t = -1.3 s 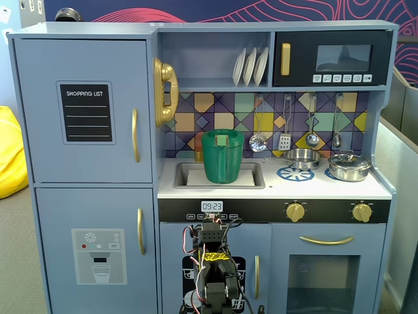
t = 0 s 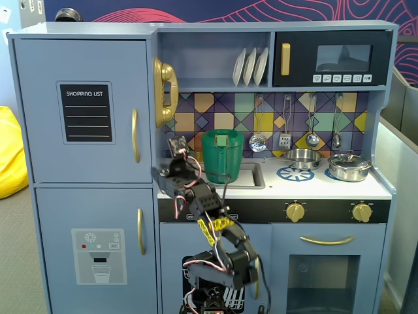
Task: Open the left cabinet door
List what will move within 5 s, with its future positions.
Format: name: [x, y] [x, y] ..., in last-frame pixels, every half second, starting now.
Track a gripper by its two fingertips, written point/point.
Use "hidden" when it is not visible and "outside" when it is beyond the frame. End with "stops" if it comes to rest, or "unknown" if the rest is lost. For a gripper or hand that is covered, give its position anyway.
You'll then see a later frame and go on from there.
blue cabinet door with shopping list: [86, 112] [86, 112] [86, 112] [85, 114] [82, 116] [78, 118] [78, 118] [73, 120] [61, 124] [54, 126] [54, 126]
black robot gripper: [152, 168]/[161, 166] [132, 149]/[144, 147] [126, 144]/[142, 142] [114, 148]/[135, 145] [106, 155]/[129, 149] [115, 161]/[131, 152] [136, 159]/[152, 154] [135, 161]/[151, 157] [114, 172]/[127, 163] [156, 187]/[170, 183] [205, 219]/[215, 218]

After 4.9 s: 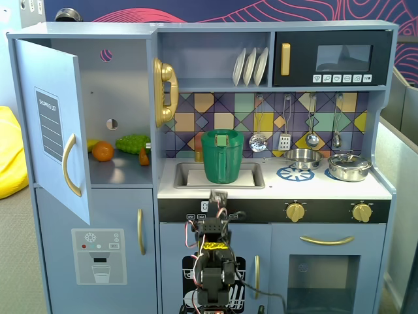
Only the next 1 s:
black robot gripper: [205, 217]/[215, 217] [206, 226]/[214, 226] [206, 226]/[214, 226]

